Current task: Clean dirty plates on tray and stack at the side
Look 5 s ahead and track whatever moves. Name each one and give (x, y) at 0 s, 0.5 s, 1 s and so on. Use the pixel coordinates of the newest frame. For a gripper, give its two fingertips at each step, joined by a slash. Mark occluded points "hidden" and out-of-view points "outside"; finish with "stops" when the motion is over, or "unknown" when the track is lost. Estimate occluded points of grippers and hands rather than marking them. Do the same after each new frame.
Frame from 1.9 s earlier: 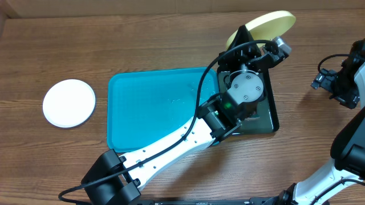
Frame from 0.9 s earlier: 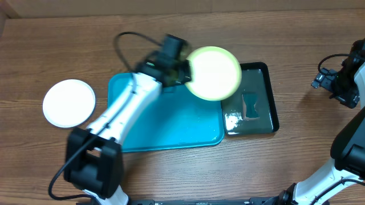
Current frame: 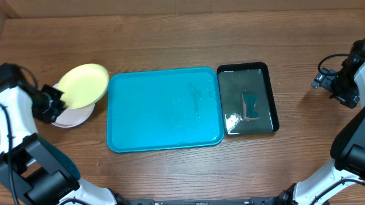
yellow plate: (83, 86) (62, 95) (69, 102) stops
left gripper: (63, 95)/(63, 104) (50, 99)/(48, 108) (58, 96)/(43, 120) (103, 82)/(81, 106) (141, 78)/(112, 98) (145, 78)/(115, 98) stops
right gripper: (315, 84)/(348, 105) (315, 84)/(348, 105) (315, 84)/(348, 105) (315, 84)/(348, 105) (315, 84)/(348, 105) (315, 84)/(348, 105) (315, 84)/(348, 105) (292, 75)/(327, 90) (269, 66)/(306, 74) (278, 73)/(321, 74) (298, 89)/(345, 83)

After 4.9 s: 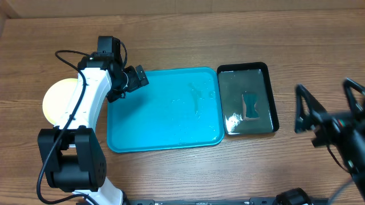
left gripper: (145, 78)/(115, 98) (145, 78)/(115, 98) (145, 78)/(115, 98) (145, 78)/(115, 98) (145, 78)/(115, 98) (145, 78)/(115, 98) (145, 78)/(115, 98) (151, 75)/(120, 95) (161, 73)/(129, 90) (152, 93)/(122, 101) (145, 110)/(117, 112)
right gripper: (299, 86)/(347, 80) (295, 101)/(338, 93) (275, 111)/(313, 102) (264, 114)/(297, 108) (260, 117)/(292, 111) stops

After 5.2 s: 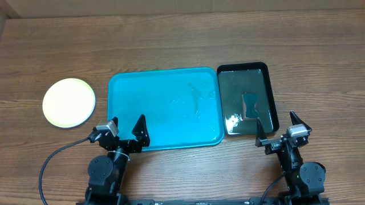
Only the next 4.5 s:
left gripper: (143, 114)/(115, 117) (138, 118)/(110, 121) (138, 120)/(106, 119) (133, 119)/(100, 120) stops

